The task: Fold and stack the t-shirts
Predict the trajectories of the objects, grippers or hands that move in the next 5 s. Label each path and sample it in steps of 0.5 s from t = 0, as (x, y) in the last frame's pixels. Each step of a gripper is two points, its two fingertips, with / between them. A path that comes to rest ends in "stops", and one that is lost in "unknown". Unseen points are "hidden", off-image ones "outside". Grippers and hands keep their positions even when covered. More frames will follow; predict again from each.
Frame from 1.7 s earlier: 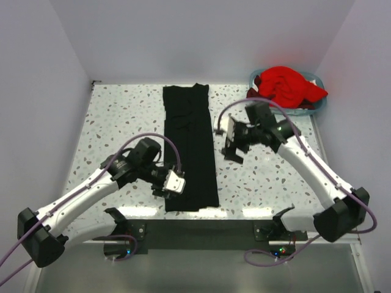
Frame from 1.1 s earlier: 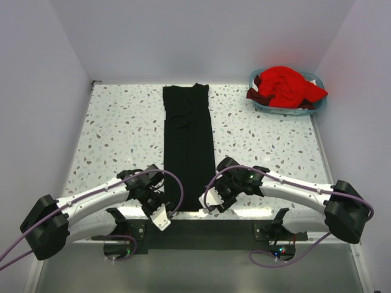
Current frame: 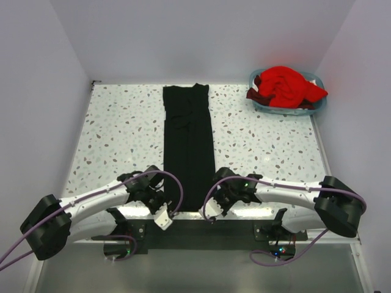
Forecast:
black t-shirt: (190, 148) (189, 139) (188, 131) (188, 126) (188, 122) (188, 122) (188, 121) (188, 123) (191, 126) (193, 129) (193, 129)
robot's left gripper: (169, 209)/(169, 209) (171, 180)/(171, 180) (171, 155)/(171, 155) (171, 132)/(171, 132) (172, 125)/(172, 125) (167, 114)/(168, 123) (178, 142)/(181, 144) (178, 154)/(180, 153) (173, 158)/(176, 157) (170, 156)/(172, 155) (171, 156)/(172, 166)
robot's right gripper: (215, 204)/(214, 204) (210, 175)/(210, 175) (210, 152)/(210, 152) (206, 130)/(206, 130) (206, 124)/(206, 124) (209, 123)/(208, 111) (193, 127)/(196, 124) (201, 150)/(204, 151) (208, 157)/(211, 157) (214, 159)/(217, 158) (215, 164)/(217, 153)

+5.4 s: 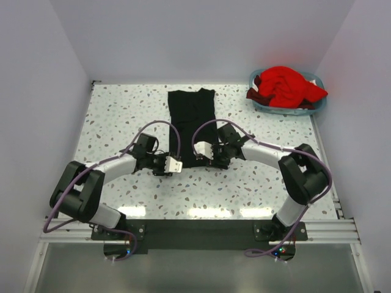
black t-shirt: (193, 129) (194, 128) (193, 126) (195, 139) (200, 167) (199, 166) (192, 183) stops
robot's left gripper: (174, 163)/(172, 173) (176, 166)/(176, 166) (176, 144)/(176, 144) (176, 171)/(176, 171) (178, 156)/(178, 156) (178, 149)/(178, 149) (174, 161)/(174, 164) (192, 161)/(191, 168) (194, 167)/(193, 173) (196, 167)/(196, 167) (196, 158)/(196, 158)
robot's right gripper: (215, 168)/(214, 158) (215, 162)/(215, 161) (216, 142)/(216, 142) (223, 164)/(223, 164) (223, 156)/(223, 156) (217, 150)/(217, 150) (212, 175)/(214, 171) (208, 147)/(209, 147) (200, 156)/(201, 156) (195, 164)/(195, 164) (195, 170)/(195, 170)

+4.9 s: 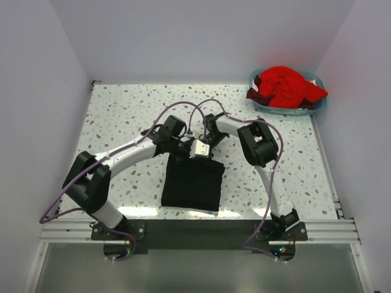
black t-shirt: (193, 183) (193, 181) (193, 179) (194, 178) (194, 178) (194, 178) (194, 178) (194, 178) (198, 173) (204, 165) (206, 162)
robot's left gripper: (197, 161)/(197, 161) (196, 154)/(196, 154) (197, 152)/(197, 152) (195, 151)/(195, 153) (185, 142)/(187, 155) (173, 134)/(176, 144) (174, 147)/(177, 153) (177, 152)/(177, 152) (177, 148)/(177, 148) (182, 142)/(182, 142) (185, 125)/(189, 129)
robot's right gripper: (194, 170)/(195, 170) (195, 170)/(196, 170) (195, 170)/(196, 170) (195, 168)/(196, 168) (200, 152)/(205, 149) (215, 149)/(222, 145) (215, 155)/(220, 152) (216, 154)/(216, 154) (225, 148)/(225, 148) (229, 141)/(229, 141) (226, 134)/(233, 130)

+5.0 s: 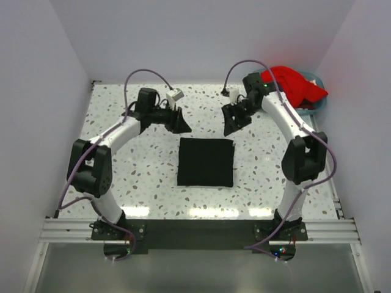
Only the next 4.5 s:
black t-shirt: (206, 162) (206, 162) (206, 159) (208, 157) (212, 156) (221, 155) (263, 154) (290, 154) stops
robot's left gripper: (188, 127)/(192, 131) (196, 154)/(199, 153) (199, 160)/(201, 161) (194, 178)/(197, 176) (168, 133)/(180, 138) (141, 123)/(160, 128) (145, 123)/(162, 132) (151, 121)/(167, 130) (151, 116)/(167, 125) (143, 123)/(160, 131)
robot's right gripper: (224, 136)/(232, 132) (219, 157)/(224, 159) (214, 161)/(218, 162) (221, 176)/(225, 179) (220, 149)/(234, 143) (210, 163)/(225, 154) (260, 163)/(275, 154) (288, 164)/(300, 153) (289, 149)/(301, 138) (235, 143)/(248, 131)

